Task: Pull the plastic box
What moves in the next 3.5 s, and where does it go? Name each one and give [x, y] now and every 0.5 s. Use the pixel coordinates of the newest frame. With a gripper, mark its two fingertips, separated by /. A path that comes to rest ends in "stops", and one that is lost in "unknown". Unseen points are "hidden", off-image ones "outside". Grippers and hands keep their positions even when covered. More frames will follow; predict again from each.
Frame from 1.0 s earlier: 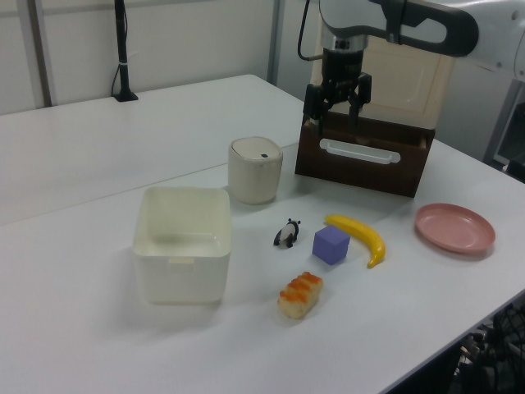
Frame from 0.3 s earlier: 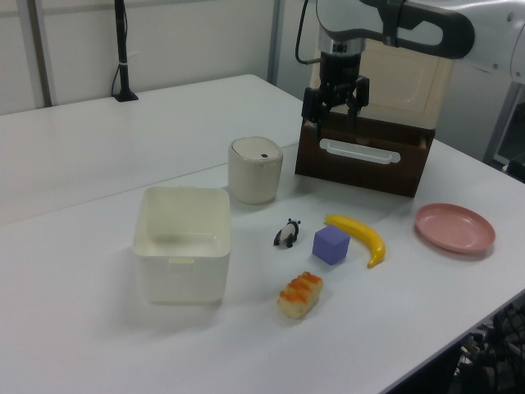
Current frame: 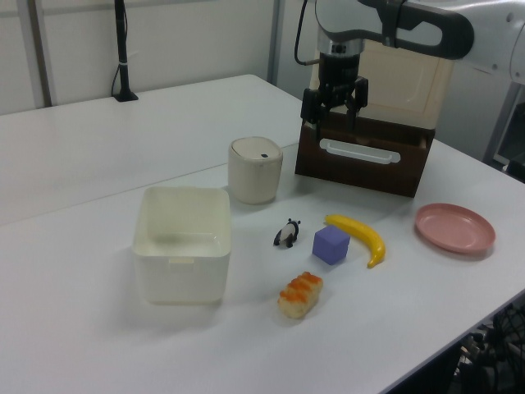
white plastic box: [183, 244] [183, 244] [183, 244] [183, 244] [187, 243] [205, 241] [221, 237] [221, 237]
gripper: [349, 129]/[316, 139] [315, 151]/[289, 164] [265, 157]/[263, 177] [227, 184]/[231, 208] [218, 211]/[220, 236] [243, 207]/[242, 230] [263, 198]/[260, 219] [283, 153]/[264, 171]

